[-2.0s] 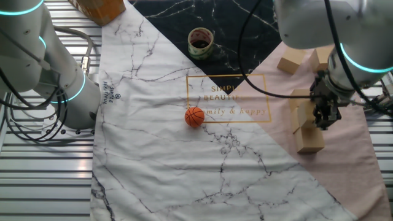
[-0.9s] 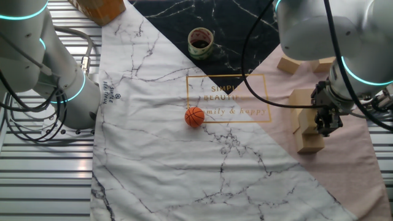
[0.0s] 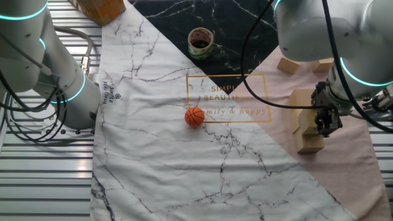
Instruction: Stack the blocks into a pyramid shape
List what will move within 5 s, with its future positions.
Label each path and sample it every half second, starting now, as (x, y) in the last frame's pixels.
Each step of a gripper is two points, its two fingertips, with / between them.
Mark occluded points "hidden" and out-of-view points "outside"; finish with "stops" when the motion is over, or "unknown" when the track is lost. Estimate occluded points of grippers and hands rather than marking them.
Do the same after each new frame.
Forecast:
gripper: (313, 111)/(317, 130) (313, 112)/(317, 131) (313, 112)/(317, 131) (313, 112)/(317, 131) (313, 112)/(317, 131) (313, 112)/(317, 131) (313, 112)/(317, 131) (312, 108)/(318, 134) (312, 105)/(319, 131) (317, 90)/(324, 117) (329, 69)/(333, 95)

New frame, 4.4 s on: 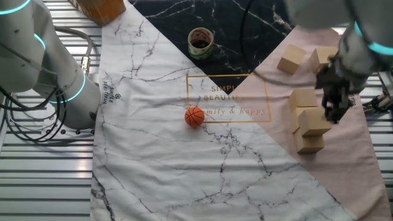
gripper: (317, 90)/(324, 117) (329, 69)/(333, 95) (337, 60)/(340, 83) (335, 52)/(339, 74) (327, 48)/(331, 70) (324, 49)/(329, 71) (324, 49)/(328, 70) (324, 49)/(329, 70) (323, 51)/(330, 69) (322, 50)/(330, 70) (326, 45)/(331, 66)

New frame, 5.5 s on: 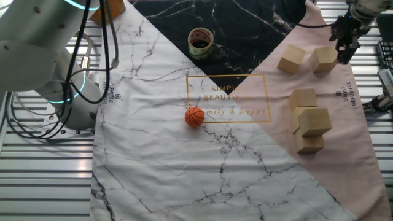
gripper: (331, 43)/(335, 63) (327, 44)/(331, 64) (321, 48)/(326, 68) (322, 48)/(327, 68) (322, 48)/(327, 68) (322, 50)/(326, 67) stops

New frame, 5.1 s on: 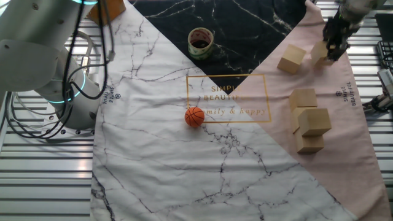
wooden cube block: (324, 53) (324, 50) (325, 46) (324, 41) (319, 40) (315, 39) (314, 39) (313, 39) (313, 40) (307, 45) (305, 56)
gripper: (323, 46)/(326, 60) (322, 43)/(326, 57) (324, 38)/(328, 53) (323, 33)/(328, 48) (317, 31)/(325, 47) (309, 32)/(322, 45) (305, 35)/(323, 41) (304, 38)/(322, 39) (303, 40)/(321, 38) (298, 45)/(316, 44) (292, 54)/(311, 53)

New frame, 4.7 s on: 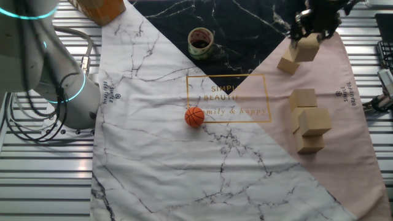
wooden cube block: (304, 48) (305, 61) (307, 72) (309, 80) (310, 83) (311, 85) (311, 88) (310, 91) (311, 94) stops
gripper: (292, 49)/(311, 48) (296, 60)/(314, 60) (295, 69)/(314, 69) (299, 80)/(319, 80) (301, 83)/(321, 83) (301, 84)/(320, 83) (300, 87)/(319, 87) (301, 91)/(320, 90) (301, 92)/(320, 92) (302, 94)/(321, 94) (302, 96)/(322, 96)

